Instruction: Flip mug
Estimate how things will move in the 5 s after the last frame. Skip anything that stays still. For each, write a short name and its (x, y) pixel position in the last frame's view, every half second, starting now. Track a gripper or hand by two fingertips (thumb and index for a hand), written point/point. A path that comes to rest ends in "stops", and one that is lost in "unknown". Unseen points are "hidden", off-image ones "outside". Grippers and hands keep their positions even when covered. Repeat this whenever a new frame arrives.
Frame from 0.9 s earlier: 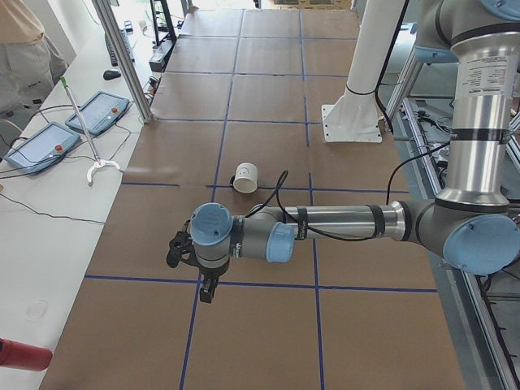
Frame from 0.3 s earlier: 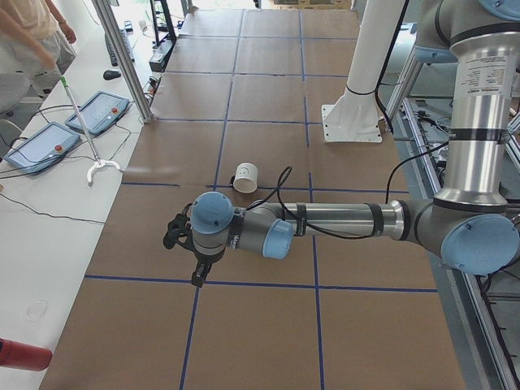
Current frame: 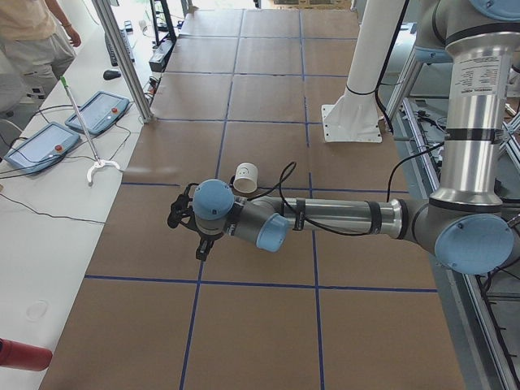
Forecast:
white mug with black handle: (245, 178) hidden hidden hidden hidden (243, 172) (239, 156) (237, 141) (239, 125) (245, 121) (252, 117)
robot gripper: (200, 260)/(202, 254) (219, 229)/(221, 223) (232, 207)/(234, 200) (236, 199)/(238, 191) (239, 191)/(241, 183) (240, 181)/(241, 173) (236, 168)/(237, 162) (235, 150)/(236, 144) (238, 126)/(239, 121) (244, 119)/(245, 115) (251, 114)/(251, 110)
human hand on the left: outside outside (37, 76)/(34, 81) (28, 82)/(25, 88) (19, 88)/(16, 94) (14, 92)/(11, 98) outside outside (70, 8)/(71, 15) (61, 26)/(61, 32) (51, 46)/(50, 52)
human hand on the right: (71, 42)/(76, 47) (57, 40)/(61, 46) (48, 39)/(51, 45) outside outside outside outside outside (80, 11)/(84, 15) (77, 17)/(81, 22) (74, 25)/(78, 30)

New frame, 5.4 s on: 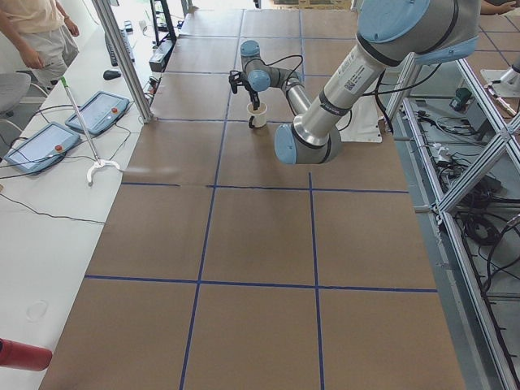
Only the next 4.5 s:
robot gripper: (257, 110)/(257, 106) (236, 146)/(236, 142) (215, 183)/(216, 177) (194, 219)/(196, 212) (205, 254)/(207, 248) (216, 289)/(217, 283) (214, 291)/(216, 284) (212, 288)/(214, 281) stops
human hand on the left: (43, 62)/(41, 68) (30, 66)/(29, 73) (17, 71)/(16, 77) (5, 75)/(3, 81) (5, 71)/(3, 75) (5, 66)/(2, 70) (19, 67)/(16, 73) (34, 68)/(31, 75) (45, 66)/(43, 72) outside
human hand on the right: (71, 31)/(75, 37) (68, 33)/(73, 38) (66, 34)/(70, 39) (64, 36)/(68, 41) (45, 45)/(49, 50) (26, 53)/(31, 58) (37, 51)/(41, 55) (52, 44)/(56, 49) (65, 34)/(68, 39) outside

